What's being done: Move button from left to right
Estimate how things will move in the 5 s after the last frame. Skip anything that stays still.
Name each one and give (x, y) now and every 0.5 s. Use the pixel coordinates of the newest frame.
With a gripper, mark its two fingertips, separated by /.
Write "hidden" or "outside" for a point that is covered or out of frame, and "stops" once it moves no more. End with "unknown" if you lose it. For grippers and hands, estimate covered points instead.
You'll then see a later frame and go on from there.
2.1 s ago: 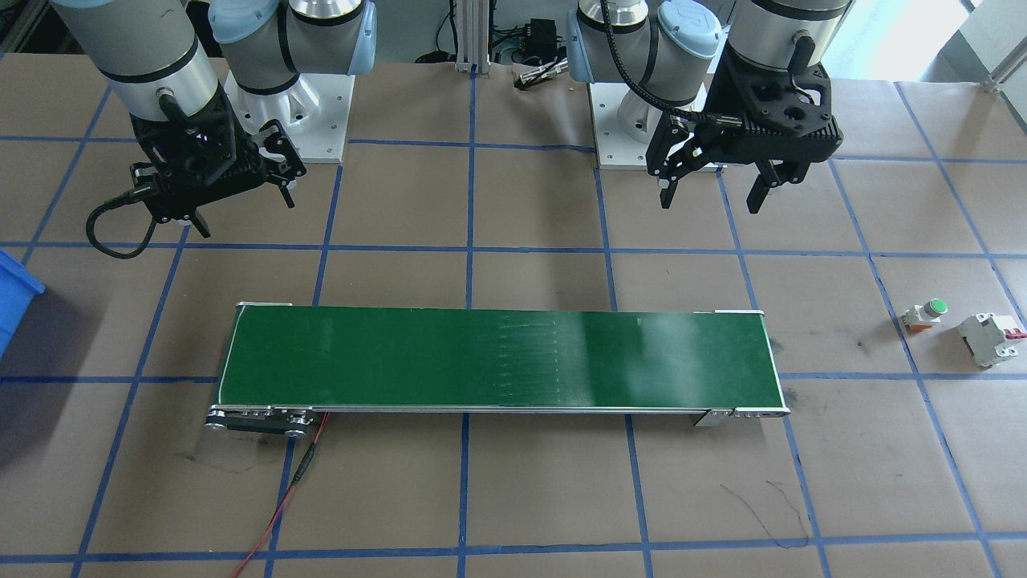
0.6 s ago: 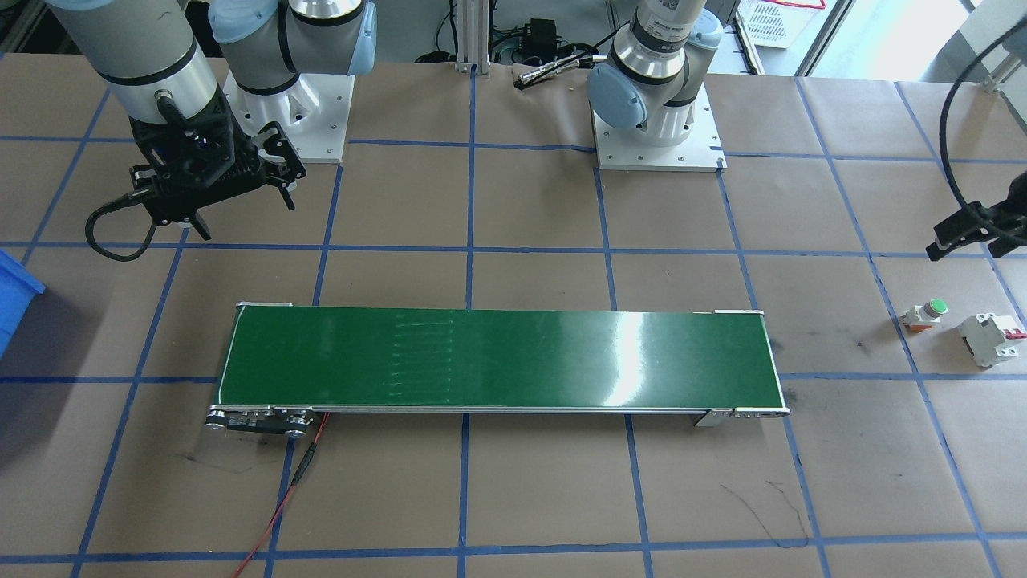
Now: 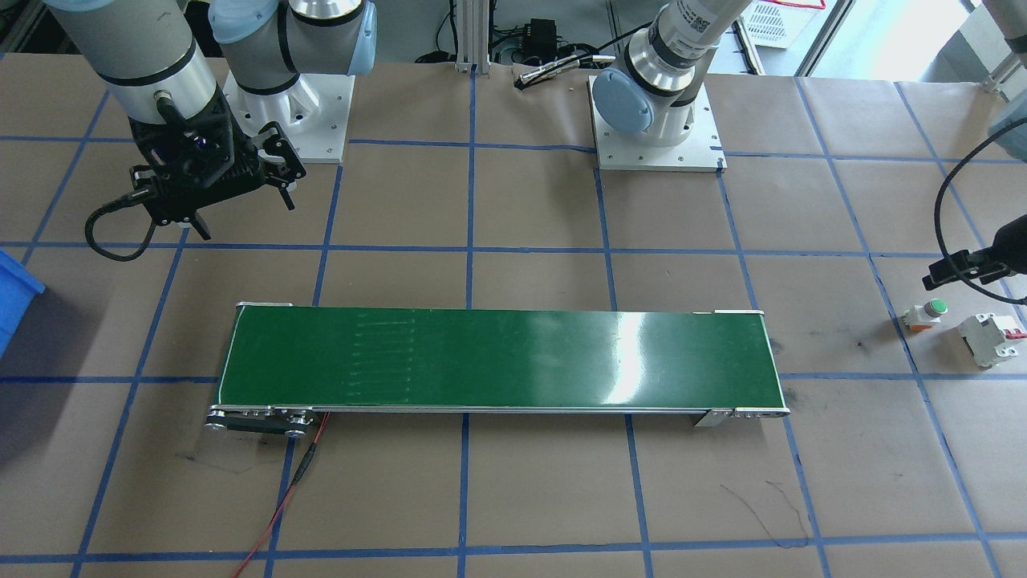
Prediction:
green push button: (923, 316) (923, 316) (923, 316) (923, 316) (916, 317) (867, 325) (818, 333) (787, 344) (775, 358) (763, 372) (737, 372)
robot's left gripper: (977, 283)/(926, 289) (961, 301)/(912, 305) (953, 313)/(905, 317) (922, 317)/(922, 317) (935, 302)/(935, 302) (934, 284)/(934, 284) (844, 309)/(844, 309) (770, 336)/(770, 336) (768, 367)/(768, 367) (779, 366)/(747, 369) (778, 348)/(724, 354)

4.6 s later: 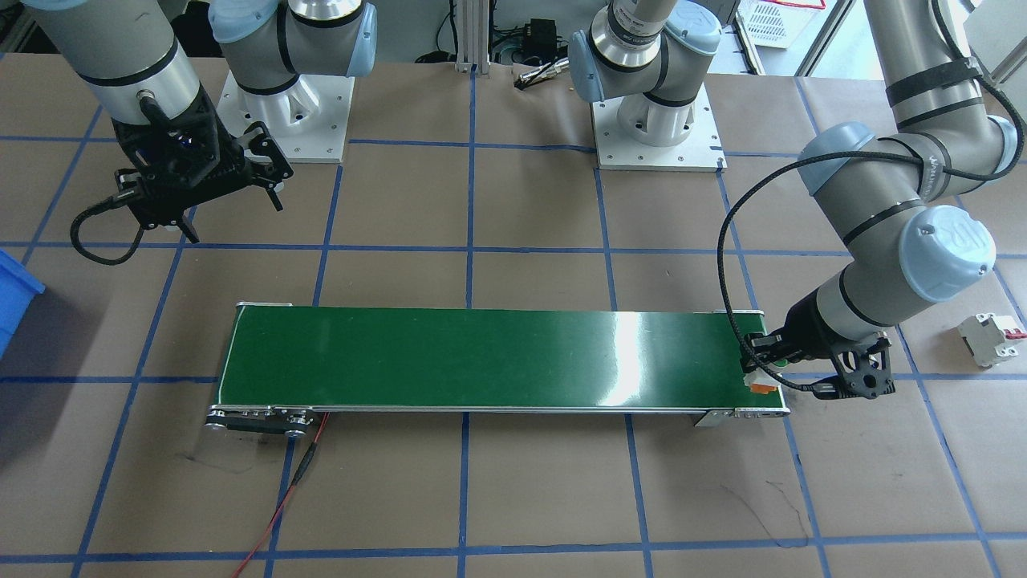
green push button: (761, 374) (731, 371) (699, 369) (659, 369) (619, 369) (586, 369) (556, 368) (509, 367) (461, 366) (420, 366) hidden
robot's left gripper: (778, 363)/(743, 367) (776, 345)/(723, 351) (758, 268)/(702, 278) (774, 219)/(714, 231) (770, 232)/(707, 242) (746, 243)/(681, 249) (746, 244)/(681, 249) (744, 246)/(679, 248) (738, 249)/(673, 246) (747, 246)/(679, 243) (746, 242)/(678, 239)
robot's right gripper: (276, 208)/(198, 238) (276, 207)/(198, 237) (274, 207)/(195, 237) (271, 229)/(191, 256) (278, 304)/(200, 314) (297, 333)/(228, 329) (309, 332)/(243, 321) (329, 338)/(264, 325) (345, 342)/(281, 326) (373, 358)/(311, 339) (377, 368)/(317, 349)

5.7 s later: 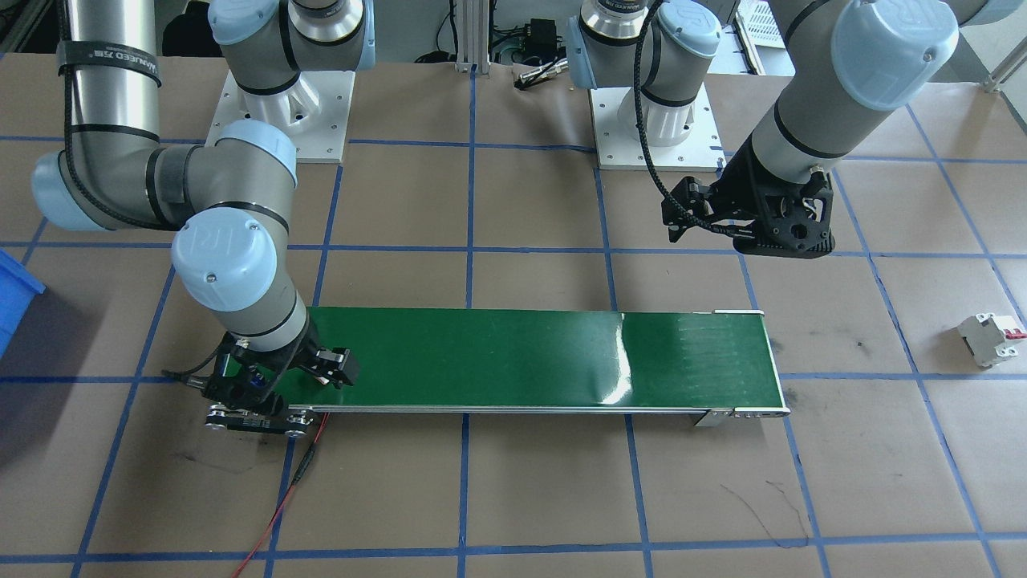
robot's right gripper: (336, 383)/(286, 368) (296, 380)/(263, 369) (257, 381)/(251, 379) (179, 382)/(170, 380) (4, 356)/outside outside outside outside outside outside outside

